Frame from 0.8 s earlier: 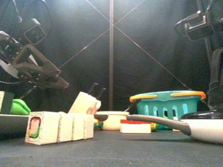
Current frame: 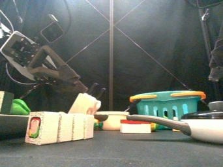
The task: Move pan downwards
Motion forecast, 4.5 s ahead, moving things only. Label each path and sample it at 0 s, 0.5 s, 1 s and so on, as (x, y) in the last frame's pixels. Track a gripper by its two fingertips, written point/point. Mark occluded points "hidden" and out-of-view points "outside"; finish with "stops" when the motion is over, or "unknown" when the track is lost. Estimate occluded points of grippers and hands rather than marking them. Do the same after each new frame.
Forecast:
white frying pan with lid: (206, 126) (206, 126) (203, 123) (199, 123) (195, 124) (192, 124) (186, 124) (183, 124) stops
left gripper: (87, 89)/(85, 92) (90, 88)/(87, 91) (90, 88)/(87, 92) (90, 88)/(87, 92) (89, 89)/(86, 92) (89, 89)/(86, 93) (89, 89)/(86, 93) (89, 88)/(86, 91) (90, 84)/(87, 88) (91, 81)/(88, 84)
right gripper: (211, 80)/(218, 81) (217, 98)/(222, 99) (214, 123)/(221, 125) (208, 129)/(215, 131) (200, 124)/(206, 125) (193, 127)/(198, 129) (186, 123)/(190, 125) (179, 113)/(182, 114) (172, 99)/(175, 100) (165, 84)/(168, 86)

